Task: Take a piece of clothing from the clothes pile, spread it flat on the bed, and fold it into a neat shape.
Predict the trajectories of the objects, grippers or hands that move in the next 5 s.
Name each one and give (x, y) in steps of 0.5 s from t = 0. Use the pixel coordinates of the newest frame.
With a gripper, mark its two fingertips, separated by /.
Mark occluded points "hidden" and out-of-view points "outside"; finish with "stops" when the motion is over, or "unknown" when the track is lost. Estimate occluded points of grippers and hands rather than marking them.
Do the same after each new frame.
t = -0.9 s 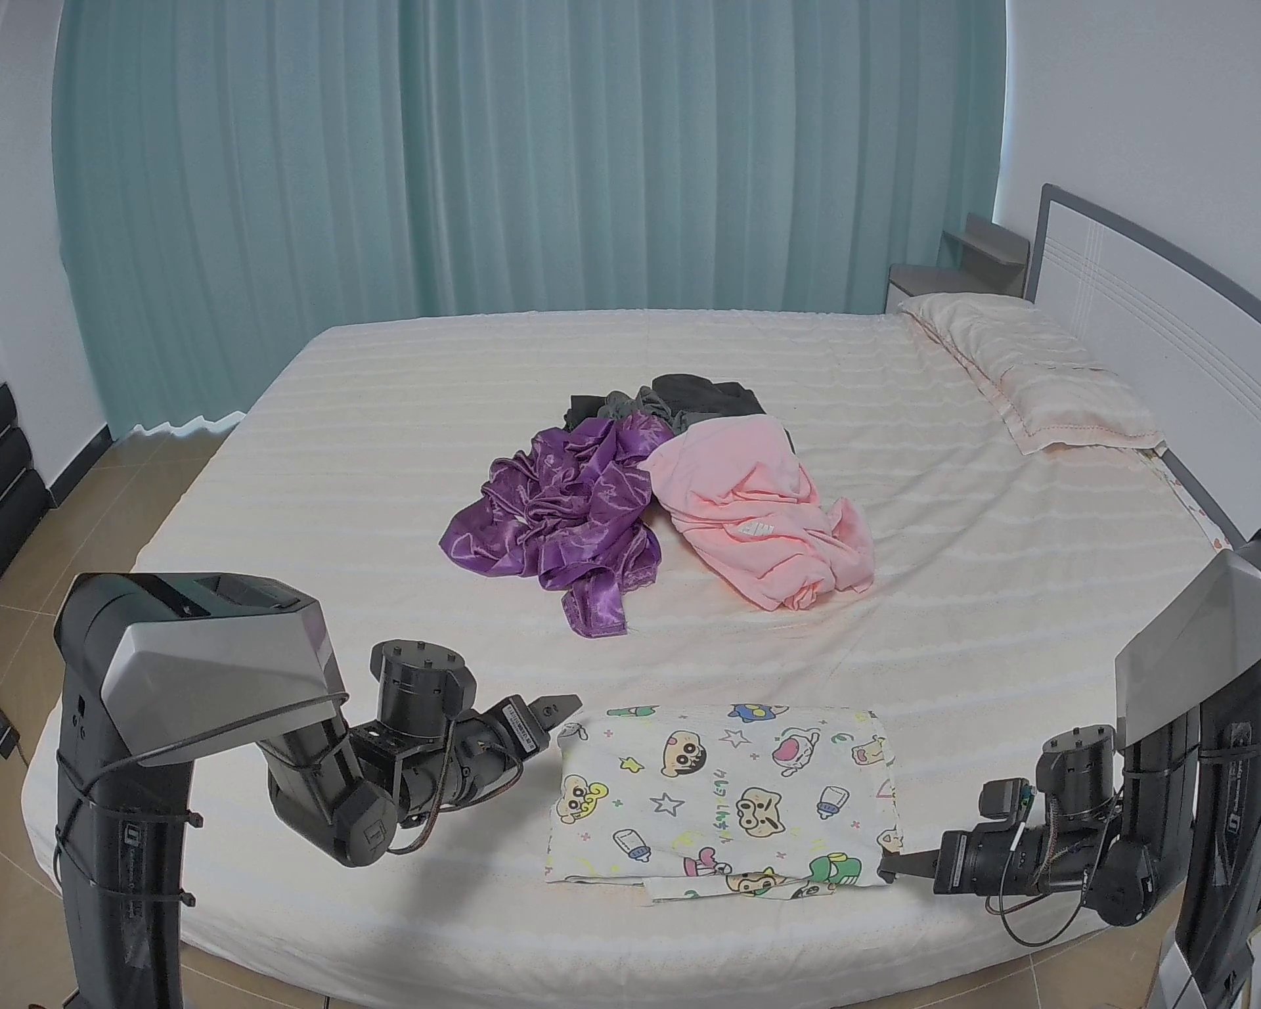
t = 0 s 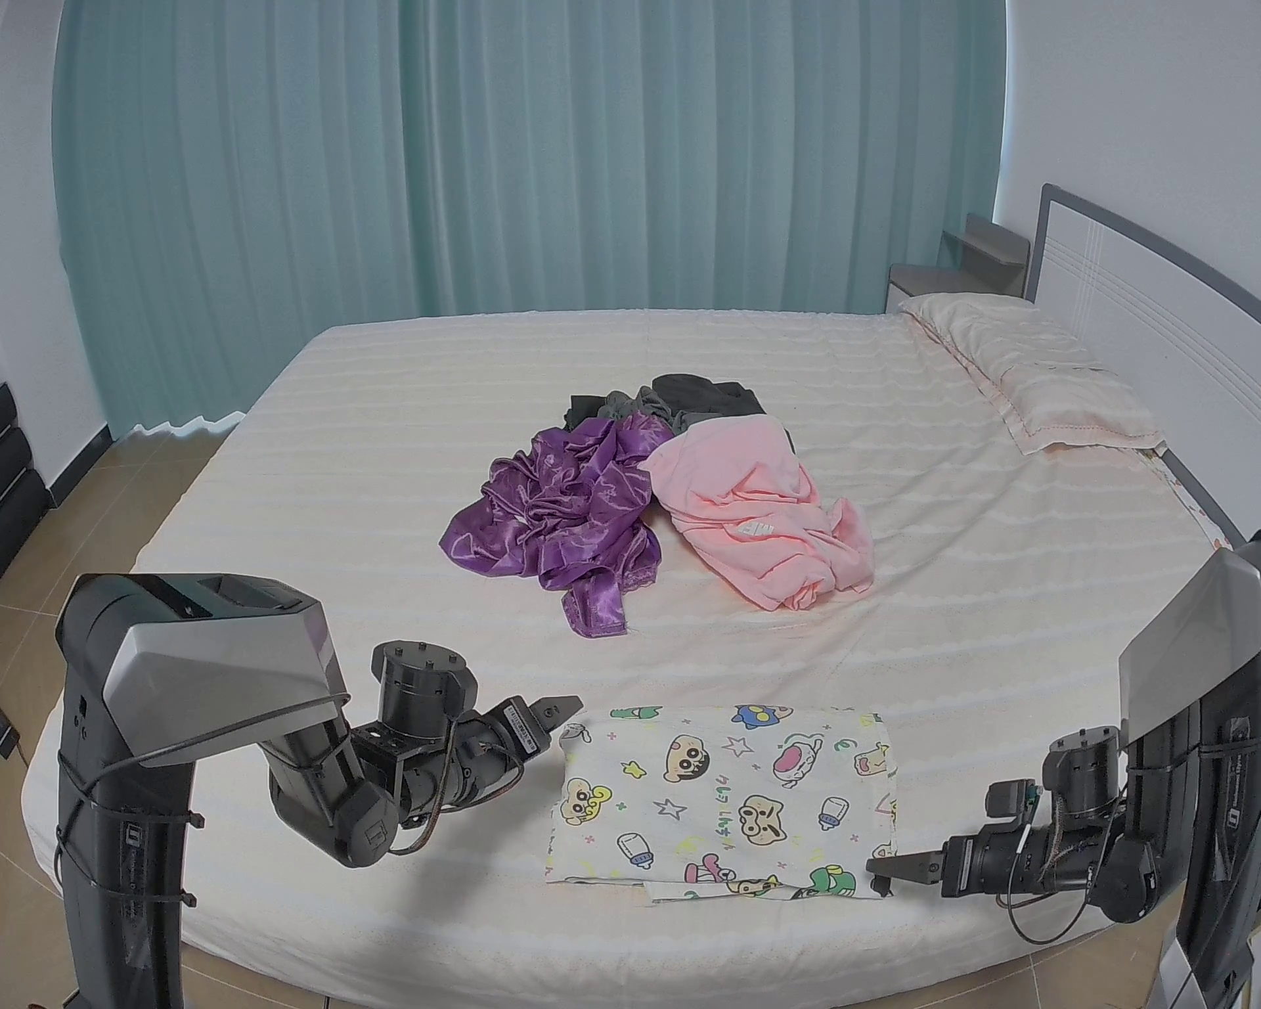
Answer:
robot's left gripper: (508, 748)/(575, 706) (508, 746)/(575, 704) (508, 747)/(575, 706) (508, 749)/(575, 709) (508, 749)/(575, 709) (512, 729)/(579, 687) (595, 682)/(658, 623) (584, 733)/(657, 687) (583, 741)/(657, 698) (564, 720)/(637, 675) (453, 585)/(532, 531)
robot's right gripper: (874, 856)/(925, 853) (864, 724)/(912, 739) (839, 698)/(881, 726) (849, 709)/(852, 711) (860, 679)/(863, 681) (851, 646)/(893, 683) (844, 630)/(890, 666) (817, 639)/(861, 684) (793, 690)/(843, 733) (804, 659)/(853, 705) (872, 584)/(920, 638)

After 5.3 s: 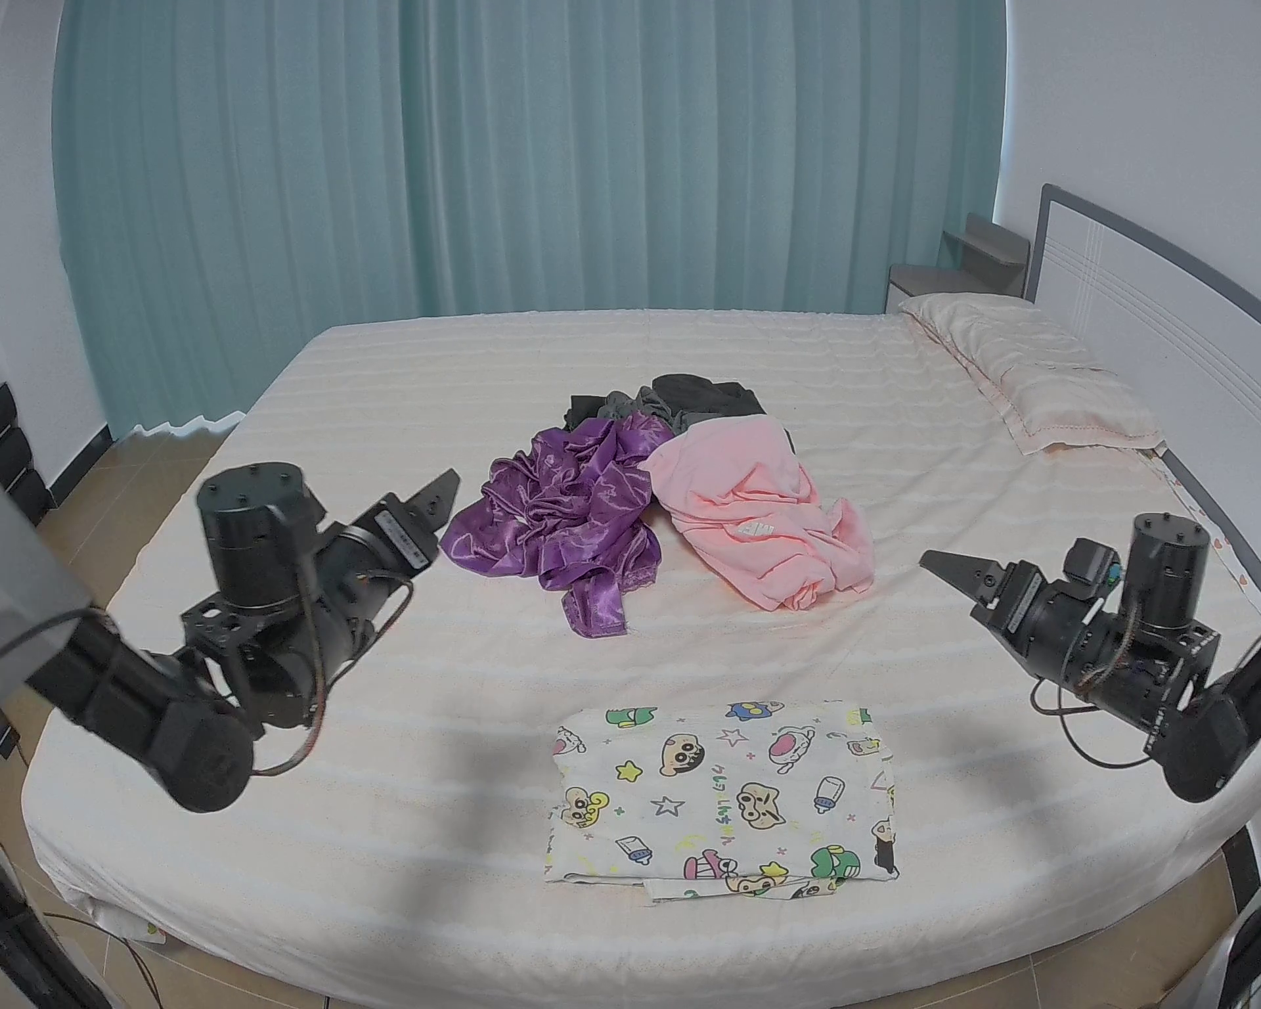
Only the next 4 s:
robot's left gripper: (346, 540)/(428, 479) (168, 563)/(240, 500) (96, 678)/(163, 638) (35, 770)/(118, 801) outside/(72, 820) (11, 824)/(93, 845) (13, 836)/(98, 856) (16, 827)/(103, 855) (59, 841)/(150, 889)
robot's right gripper: (940, 557)/(988, 607) (1060, 600)/(1101, 637) (1120, 783)/(1163, 773) (1130, 886)/(1199, 817) (1154, 892)/(1239, 811) (1185, 864)/outside (1152, 901)/(1230, 821) (1169, 873)/(1246, 800) (1189, 845)/outside

